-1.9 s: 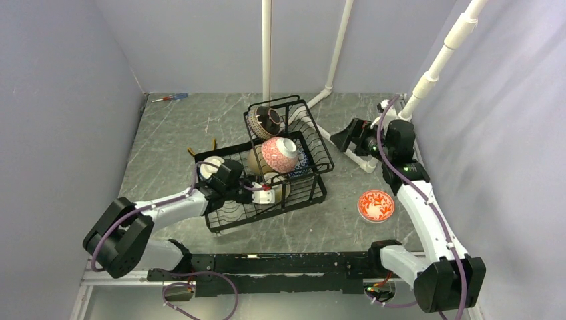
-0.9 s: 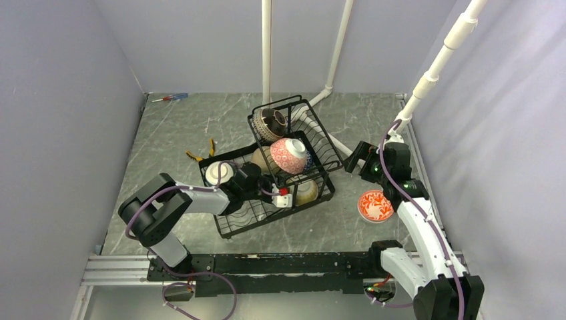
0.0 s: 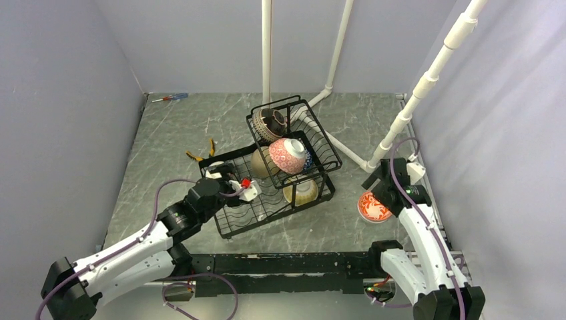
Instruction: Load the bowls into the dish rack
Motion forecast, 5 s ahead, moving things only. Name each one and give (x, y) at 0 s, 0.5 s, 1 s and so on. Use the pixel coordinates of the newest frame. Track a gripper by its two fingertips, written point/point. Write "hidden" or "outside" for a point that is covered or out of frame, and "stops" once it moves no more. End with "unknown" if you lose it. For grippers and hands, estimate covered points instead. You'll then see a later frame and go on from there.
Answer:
orange floral bowl: (376, 206) (376, 206) (376, 204) (376, 196) (374, 188) (368, 171) (363, 145) (343, 128) (331, 123) (321, 125) (313, 127)
robot's left gripper: (230, 162)/(242, 184) (222, 169)/(235, 191) (221, 167)/(233, 189) (221, 165)/(234, 186) (220, 160)/(234, 181) (216, 148)/(236, 169) (219, 121)/(246, 139) (268, 112)/(291, 129) (302, 122)/(314, 127) (310, 129)/(322, 129) (310, 128)/(320, 128)
robot's right gripper: (370, 186)/(390, 204) (391, 191)/(404, 207) (388, 204)/(396, 214) (389, 206)/(390, 208) (387, 198)/(389, 199) (384, 177)/(386, 177) (378, 145)/(380, 145) (354, 123)/(355, 123) (339, 116)/(340, 116) (329, 117)/(330, 117) (328, 117)/(330, 116)

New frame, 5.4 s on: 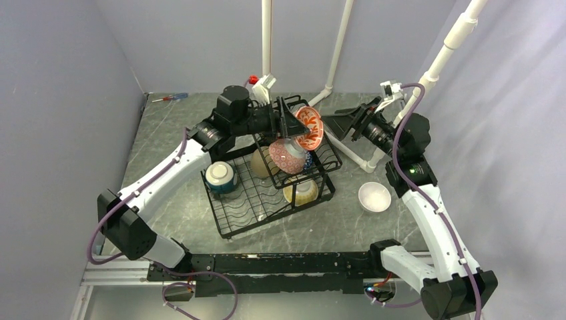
orange floral bowl: (306, 128) (274, 119) (238, 148) (237, 171) (253, 177) (267, 186) (279, 193) (281, 192) (278, 194) (274, 198) (272, 201)
robot's left gripper: (297, 132)/(309, 130) (265, 120)/(279, 126) (218, 146)/(237, 159) (227, 174)/(239, 191) (244, 169)/(250, 188) (261, 178)/(262, 197) (274, 183)/(272, 200) (274, 179)/(272, 198) (265, 179)/(263, 201) (254, 183)/(254, 208) (249, 171)/(263, 195)
robot's right gripper: (322, 115)/(336, 110) (319, 116)/(335, 110) (316, 120)/(331, 115) (314, 126)/(330, 122) (316, 130)/(332, 124) (316, 131)/(333, 126) (316, 131)/(334, 126) (318, 131)/(335, 126) (318, 133)/(336, 129) (318, 133)/(336, 129) (327, 131)/(348, 130)

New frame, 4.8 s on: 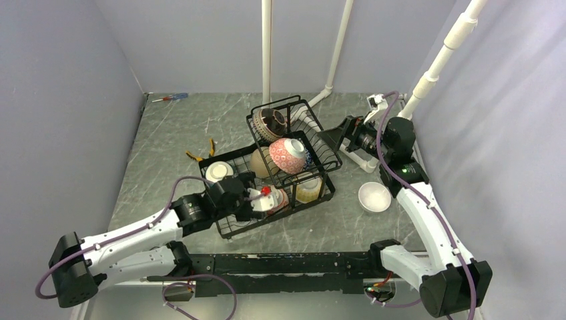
plain white bowl: (374, 197) (374, 197) (374, 197) (374, 197) (373, 196) (374, 189) (372, 164) (365, 131) (344, 117) (321, 118) (306, 126)
robot's left gripper: (248, 178)/(255, 204) (242, 173)/(261, 193) (216, 172)/(243, 178) (197, 174)/(222, 172) (200, 167)/(226, 163) (203, 156)/(229, 154) (211, 139)/(237, 140) (232, 129)/(255, 133) (247, 121)/(267, 122) (268, 121)/(283, 116) (281, 122)/(296, 113)
robot's right gripper: (319, 132)/(337, 128) (340, 143)/(363, 148) (346, 180)/(368, 193) (350, 186)/(369, 197) (357, 191)/(361, 193) (360, 185)/(361, 185) (357, 156)/(359, 156) (351, 131)/(352, 131) (333, 123)/(333, 122) (312, 131)/(313, 130) (300, 142)/(300, 140)

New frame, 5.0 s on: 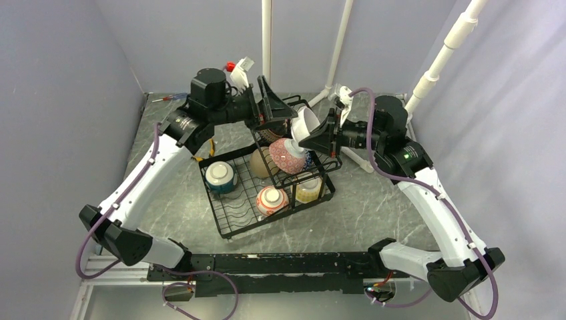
plain white bowl: (305, 126) (302, 128) (302, 128) (302, 128) (302, 130) (297, 126) (289, 123) (284, 123) (294, 126) stops
robot's left gripper: (282, 123)/(297, 114) (288, 132)/(306, 125) (294, 138)/(310, 132) (297, 144)/(312, 137) (298, 141)/(307, 136) (292, 136)/(292, 136) (281, 129)/(281, 129) (275, 127)/(275, 127) (268, 123)/(288, 124) (275, 128)/(291, 127) (283, 129)/(294, 128)
robot's right gripper: (299, 142)/(300, 141) (297, 145)/(297, 144) (295, 148)/(296, 147) (294, 150)/(295, 148) (293, 149)/(297, 142) (292, 140)/(299, 126) (300, 127)/(324, 112) (290, 125)/(307, 118) (303, 123)/(304, 123) (300, 123)/(302, 122) (297, 122)/(299, 122)

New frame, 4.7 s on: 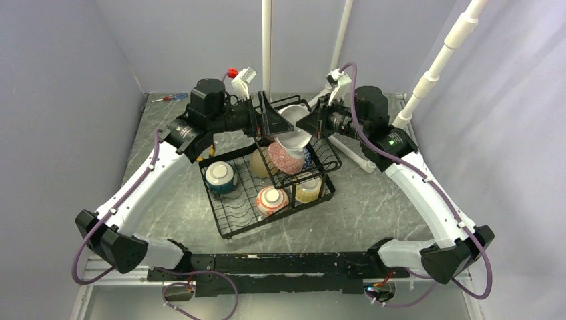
plain white bowl: (294, 126) (294, 126) (291, 126) (278, 127) (250, 134) (234, 161) (238, 181) (237, 186) (236, 191) (237, 198) (238, 203)
robot's left gripper: (279, 129)/(293, 127) (283, 132)/(296, 129) (284, 132)/(294, 131) (271, 128)/(281, 126) (241, 131)/(254, 131) (219, 160)/(234, 162) (229, 177)/(240, 186) (235, 173)/(244, 184) (235, 170)/(242, 183) (238, 177)/(242, 189) (235, 180)/(239, 193)
robot's right gripper: (298, 122)/(300, 121) (297, 123)/(299, 122) (297, 125)/(298, 124) (288, 123)/(301, 117) (286, 124)/(303, 116) (290, 125)/(307, 118) (298, 125)/(316, 119) (304, 127)/(321, 123) (308, 127)/(325, 122) stops

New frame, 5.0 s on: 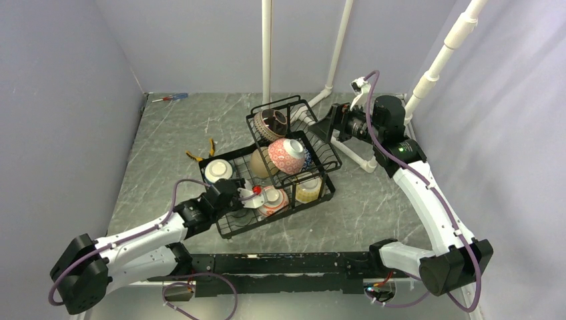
robot's left gripper: (233, 181)/(237, 194) (233, 183)/(237, 199) (235, 192)/(239, 215) (238, 189)/(244, 216) (239, 181)/(252, 206) (216, 164)/(238, 175) (188, 151)/(207, 147) (171, 143)/(190, 134) (156, 148)/(177, 137) (161, 163)/(184, 154) (170, 154)/(194, 150)
robot's right gripper: (309, 127)/(327, 122) (309, 127)/(327, 122) (310, 126)/(328, 122) (311, 126)/(328, 121) (313, 123)/(332, 120) (320, 122)/(338, 123) (338, 134)/(359, 142) (353, 154)/(373, 166) (362, 154)/(384, 165) (369, 158)/(393, 169) (371, 165)/(395, 175)

